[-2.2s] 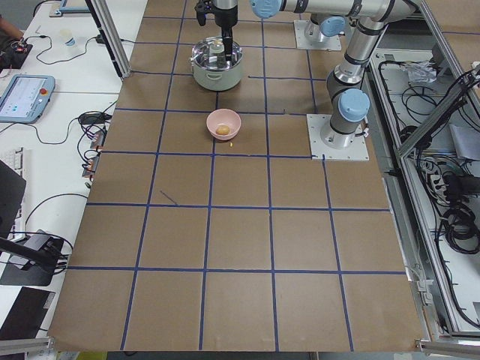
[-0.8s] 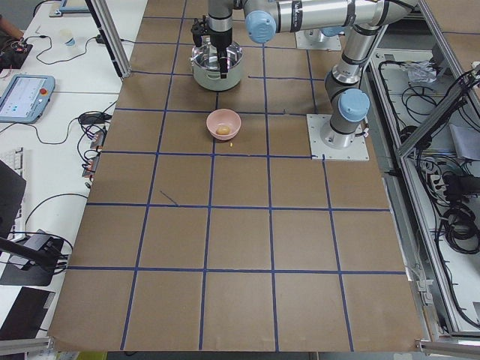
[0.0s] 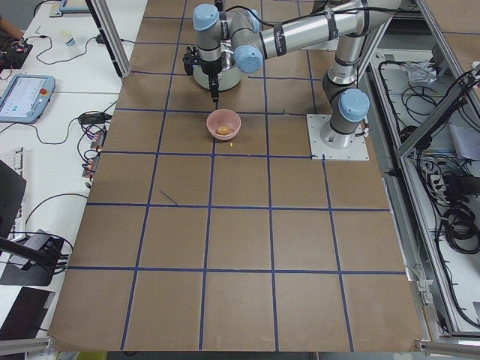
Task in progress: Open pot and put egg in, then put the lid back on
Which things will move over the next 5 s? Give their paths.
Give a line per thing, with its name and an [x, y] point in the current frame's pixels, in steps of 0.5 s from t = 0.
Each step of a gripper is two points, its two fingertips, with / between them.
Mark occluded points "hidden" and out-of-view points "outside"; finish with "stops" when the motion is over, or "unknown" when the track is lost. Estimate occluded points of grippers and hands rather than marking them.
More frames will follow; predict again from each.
glass pot lid: [216, 52] [216, 52] [216, 52] [216, 52] [216, 46] [215, 37] [222, 17] [229, 1] stops
robot's left gripper: [216, 100]/[215, 85] [219, 113]/[217, 98] [223, 123]/[219, 108] [226, 127]/[221, 112] [228, 131]/[221, 116] [227, 132]/[221, 117] [226, 135]/[220, 120] stops
robot's right gripper: [219, 23]/[219, 12] [220, 45]/[219, 34] [218, 50]/[218, 40] [218, 54]/[218, 43] [218, 53]/[218, 47] [216, 44]/[216, 38] [224, 4]/outside outside stops

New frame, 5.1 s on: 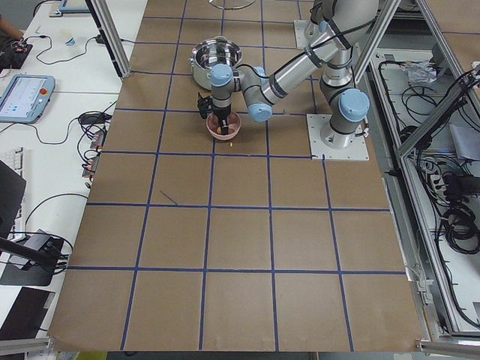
brown egg: [223, 130] [223, 130] [218, 113] [212, 95] [206, 77] [205, 64] [206, 63] [208, 63] hidden hidden hidden
robot's left gripper: [224, 135]/[221, 124] [224, 133]/[222, 126] [222, 132]/[220, 125] [213, 113]/[211, 106] [205, 81]/[204, 73] [203, 65]/[203, 58] [207, 64]/[208, 57] [208, 66]/[210, 60] [205, 67]/[208, 60] [202, 67]/[205, 59] [201, 63]/[207, 50]

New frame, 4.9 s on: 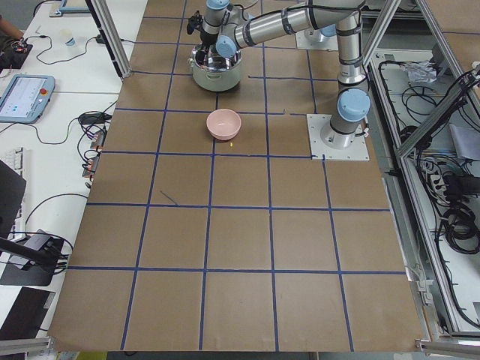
glass pot lid: [233, 1] [229, 4] [225, 7] [220, 21] [217, 40] [217, 47] [216, 50] stops
robot's left gripper: [201, 64]/[206, 51] [203, 62]/[207, 48] [213, 58]/[216, 44] [218, 52]/[220, 37] [219, 54]/[220, 38] [225, 62]/[225, 47] [229, 61]/[228, 46] stops
robot's right gripper: outside outside outside [220, 20]/[220, 15] [218, 39]/[218, 34] [218, 47]/[218, 41] [218, 50]/[217, 44] stops

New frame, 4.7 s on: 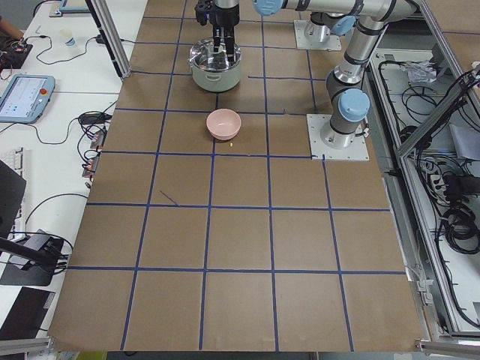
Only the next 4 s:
robot's right gripper: [216, 52]/[216, 46] [215, 53]/[215, 47] [216, 53]/[216, 47] [216, 53]/[216, 47] [216, 53]/[216, 46] [213, 51]/[212, 39] [205, 46]/[205, 35] [204, 38]/[204, 27] [219, 6]/outside

